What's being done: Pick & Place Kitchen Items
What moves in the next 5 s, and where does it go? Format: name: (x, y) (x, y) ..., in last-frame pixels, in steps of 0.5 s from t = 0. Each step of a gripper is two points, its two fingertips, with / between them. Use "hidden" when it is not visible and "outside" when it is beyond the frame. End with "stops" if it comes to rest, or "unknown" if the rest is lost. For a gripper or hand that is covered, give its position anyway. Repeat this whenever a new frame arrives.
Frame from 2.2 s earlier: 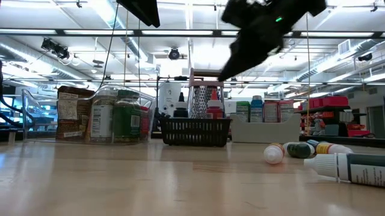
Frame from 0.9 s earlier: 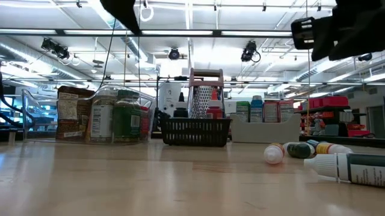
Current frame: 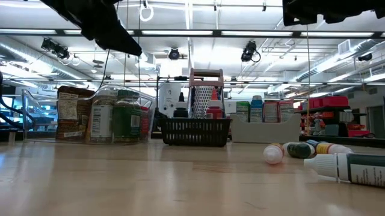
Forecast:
robot's right gripper: (301, 5)/(287, 9) (301, 7)/(287, 11) (301, 7)/(287, 11) (301, 7)/(287, 11) (301, 7)/(287, 11) (277, 4)/(268, 5) (287, 7)/(276, 12) (281, 51)/(261, 57) (282, 59)/(263, 68) (296, 52)/(271, 65) (331, 107)/(303, 110)

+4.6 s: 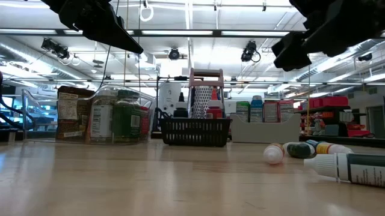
blue food coloring bottle: (314, 146) (314, 146) (317, 147) (321, 147) (322, 147) (274, 74) (220, 52) (184, 86) (182, 98) hidden hidden
robot's left gripper: (142, 50)/(140, 50) (142, 50)/(140, 50) (142, 50)/(140, 50) (142, 50)/(140, 50) (142, 50)/(140, 50) (145, 46)/(143, 45) (147, 42)/(146, 41) stops
robot's right gripper: (302, 50)/(275, 64) (335, 110)/(304, 111) (335, 147)/(301, 140) (335, 162)/(308, 155) (329, 158)/(316, 156) (292, 91)/(283, 91) (212, 33)/(213, 37) (171, 85)/(174, 85) (172, 98)/(175, 96) (174, 101)/(178, 96) (182, 72)/(181, 70)

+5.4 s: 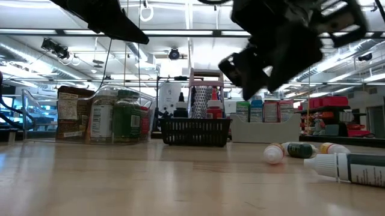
red food coloring bottle: (274, 153) (266, 153) (258, 153) (211, 124) (190, 103) hidden hidden hidden hidden hidden hidden
orange food coloring bottle: (334, 150) (334, 150) (333, 150) (333, 150) (333, 150) (333, 150) (333, 150) (333, 150) (344, 151) stops
robot's left gripper: (148, 41)/(147, 39) (151, 34)/(150, 32) (152, 33)/(151, 31) (152, 33)/(151, 31) (152, 33)/(151, 31) (152, 33)/(151, 31) (152, 33)/(151, 31) (152, 33)/(151, 31) (153, 30)/(153, 27) (155, 25)/(154, 21) (160, 13)/(159, 9)
robot's right gripper: (266, 87)/(243, 95) (290, 122)/(260, 126) (282, 163)/(253, 160) (224, 140)/(217, 137) (182, 95)/(184, 91) (186, 102)/(190, 95) (183, 78)/(185, 71) (255, 101)/(251, 101) (292, 146)/(298, 148) (293, 136)/(284, 137) (355, 135)/(325, 137)

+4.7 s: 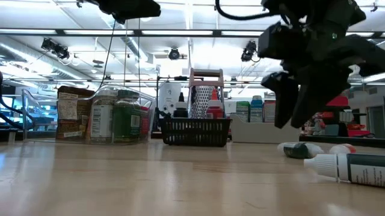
orange food coloring bottle: (343, 151) (343, 151) (347, 151) (348, 151) (320, 132) (233, 67) (187, 79) (189, 96) hidden hidden hidden
robot's right gripper: (295, 128)/(279, 128) (378, 143)/(341, 140) (358, 137)/(321, 132) (361, 163)/(327, 154) (332, 149)/(316, 145) (217, 53)/(213, 52) (178, 79)/(179, 78) (181, 94)/(182, 92) (180, 84)/(183, 81) (220, 73)/(214, 71) (306, 119)/(277, 116)

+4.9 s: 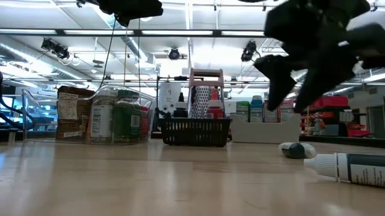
dark green food coloring bottle: (293, 150) (293, 150) (292, 150) (279, 150) (264, 150) (269, 149) (272, 149) stops
dark bottle with white cap: (305, 150) (305, 150) (305, 150) (303, 150) (256, 89) (229, 90) (218, 109) hidden hidden hidden hidden
robot's right gripper: (293, 109)/(269, 108) (321, 151)/(287, 141) (324, 161)/(290, 152) (313, 158)/(299, 154) (276, 105)/(266, 103) (220, 88)/(220, 87) (215, 114)/(214, 111) (214, 114)/(215, 112) (232, 97)/(228, 98) (292, 129)/(261, 127) (277, 142)/(249, 141)

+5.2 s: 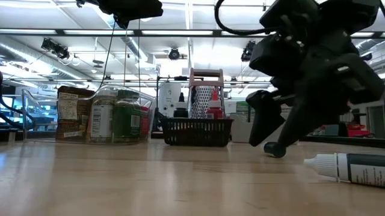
dark green food coloring bottle: (273, 149) (273, 150) (248, 137) (218, 107) (185, 66) (182, 89) (182, 106) hidden hidden hidden hidden
robot's left gripper: (162, 12)/(161, 6) (162, 12)/(161, 6) (162, 12)/(161, 7) (162, 13)/(161, 7) (169, 45)/(170, 44) (166, 33)/(168, 31) (168, 31)/(169, 29) stops
robot's right gripper: (282, 143)/(254, 144) (278, 165)/(252, 158) (270, 163)/(259, 161) (209, 109)/(205, 109) (168, 49)/(170, 51) (170, 86)/(173, 84) (176, 97)/(181, 94) (178, 101)/(183, 96) (177, 104)/(181, 100) (225, 103)/(222, 105) (313, 118)/(296, 126)

